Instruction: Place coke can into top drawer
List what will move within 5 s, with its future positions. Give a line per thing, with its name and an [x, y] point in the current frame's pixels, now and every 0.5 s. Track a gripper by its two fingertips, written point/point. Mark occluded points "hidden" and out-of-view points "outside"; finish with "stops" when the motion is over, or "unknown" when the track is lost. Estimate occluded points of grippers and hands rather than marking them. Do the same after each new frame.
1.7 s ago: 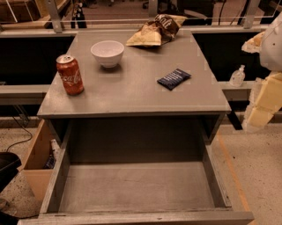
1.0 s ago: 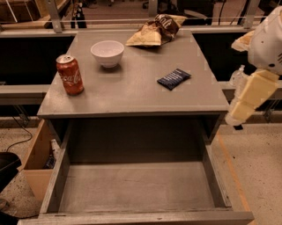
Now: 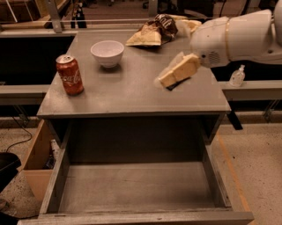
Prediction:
robot gripper with yellow fingers: [157, 83]/[177, 23] [146, 79]/[165, 19] [135, 73]/[156, 16] [122, 68]/[145, 16] [107, 66]/[129, 21] [92, 67]/[113, 26] [77, 73]/[98, 32] [61, 80]/[81, 39] [53, 83]/[71, 47] [50, 82]/[65, 54] [48, 75]/[59, 58]

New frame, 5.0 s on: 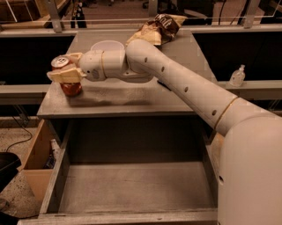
red coke can: [67, 76] [68, 73] [69, 71] [74, 80] [88, 114] [101, 140] [109, 152] [111, 158] [109, 162] [107, 165] [106, 166]
robot gripper with yellow fingers: [48, 75]/[59, 58] [48, 71]/[61, 54] [48, 67]/[63, 50] [53, 77]/[69, 58] [67, 111]/[83, 91] [80, 138]/[95, 117] [90, 152]/[104, 130] [93, 158]/[104, 137] [93, 163]/[102, 143] [92, 167]/[100, 147] [91, 168]/[99, 148]

